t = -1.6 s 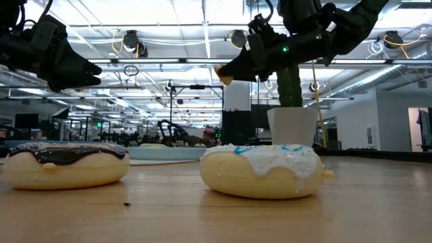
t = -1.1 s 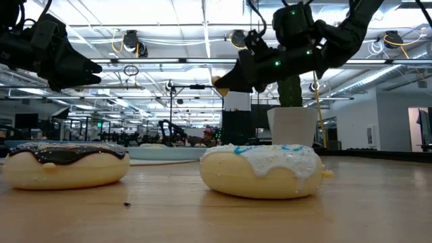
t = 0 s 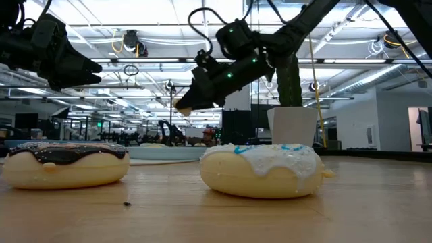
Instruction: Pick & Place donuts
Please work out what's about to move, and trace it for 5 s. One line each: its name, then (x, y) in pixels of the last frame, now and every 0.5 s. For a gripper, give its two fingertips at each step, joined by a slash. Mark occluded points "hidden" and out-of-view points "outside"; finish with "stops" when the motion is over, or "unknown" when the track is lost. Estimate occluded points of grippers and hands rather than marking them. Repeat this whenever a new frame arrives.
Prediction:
small yellow toy donut: (182, 107) (182, 125) (182, 142) (182, 145) (181, 147) stops
robot's right gripper: (177, 106)/(182, 108) (182, 122)/(187, 124) (182, 143)/(187, 144) (182, 145)/(189, 146) (182, 139)/(191, 142) (245, 118)/(247, 126) (375, 85)/(380, 96) outside outside outside outside

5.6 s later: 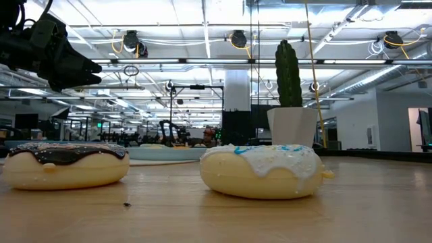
small pale-frosted toy donut: hidden (428, 123) (307, 104) (234, 84) (225, 83) (220, 81) (215, 63) (209, 55) (191, 63) (175, 24) (177, 45)
robot's right gripper: outside (431, 123)/(431, 142) (294, 108)/(292, 114) (227, 86)/(229, 86) (215, 85)/(219, 85) (212, 84)/(215, 87) (209, 56)/(207, 65) (202, 53)/(204, 57) (185, 61)/(189, 66) (170, 22)/(174, 27) (172, 26)/(176, 31)

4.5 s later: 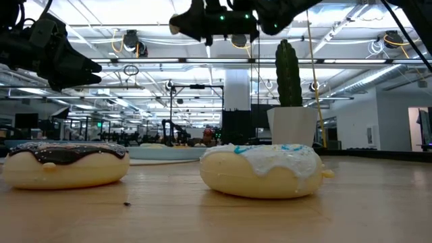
small pale-frosted toy donut: (175, 24) (177, 45) (185, 76) (198, 115) (187, 132) (188, 138) (191, 144) (189, 149) stops
robot's right gripper: (170, 22)/(174, 27) (172, 26)/(176, 31) (181, 90)/(184, 94) (193, 115)/(196, 118) (182, 133)/(186, 135) (192, 143)/(196, 143) (194, 144)/(198, 144) (192, 137)/(199, 138) (208, 92)/(214, 97) (246, 62)/(247, 71) (289, 53)/(287, 65)

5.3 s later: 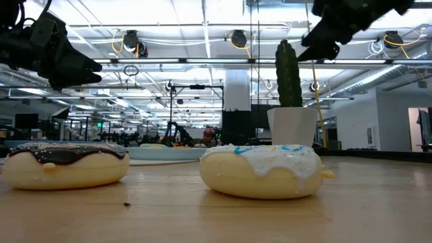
robot's left gripper: (103, 79)/(103, 70) (104, 78)/(104, 69) (104, 78)/(104, 69) (103, 80)/(103, 71) (92, 102)/(86, 86) outside outside outside outside (57, 115)/(28, 115) (120, 109)/(110, 115)
robot's right gripper: (300, 45)/(298, 57) (313, 53)/(318, 62) (316, 61)/(319, 69) (317, 76)/(319, 83) stops

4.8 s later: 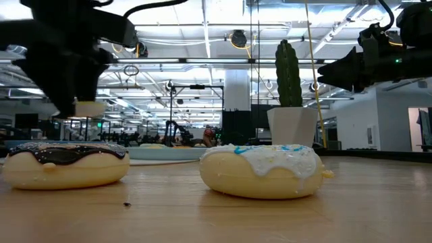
small cream-frosted toy donut: (86, 109) (190, 82) (245, 36) (237, 44) (230, 63) (230, 68) (228, 72) (230, 70) stops
robot's left gripper: (89, 112)/(71, 117) (193, 84)/(190, 88) (250, 35)/(245, 28) (239, 48)/(230, 37) (231, 65)/(222, 57) (237, 65)/(235, 61) (232, 74)/(230, 71) (234, 70)/(233, 67) (237, 65)/(236, 62) (234, 66)/(235, 62) (231, 63)/(231, 60)
robot's right gripper: (317, 78)/(319, 84) (317, 78)/(319, 84) (317, 78)/(319, 84) (317, 72)/(319, 84) (305, 76)/(310, 90) (248, 82)/(254, 87) (231, 66)/(237, 71) (227, 64)/(232, 71) (228, 65)/(231, 68) (230, 69)/(230, 69) (233, 79)/(233, 79)

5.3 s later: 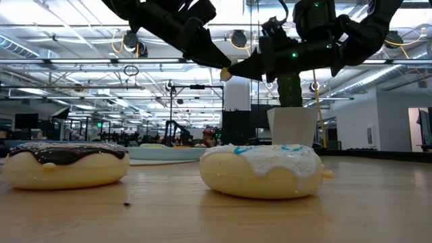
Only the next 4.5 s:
small cream-frosted toy donut: (228, 70) (233, 62) (237, 48) (241, 16) (242, 12) (243, 9) (243, 9) (241, 13) (233, 24) (217, 43)
robot's left gripper: (229, 66)/(230, 64) (213, 48)/(216, 45) (214, 38)/(215, 33) (222, 22)/(223, 11) (227, 19)/(228, 7) (236, 24)/(238, 12) (238, 20)/(240, 7) (238, 13)/(239, 12) (224, 10)/(224, 10) (212, 38)/(212, 38)
robot's right gripper: (237, 93)/(237, 93) (238, 94)/(238, 94) (233, 48)/(233, 48) (237, 19)/(237, 19) (238, 15)/(238, 15) (238, 12)/(238, 12) (238, 12)/(238, 12) (237, 14)/(237, 15) (235, 24)/(235, 25) (237, 33)/(237, 38)

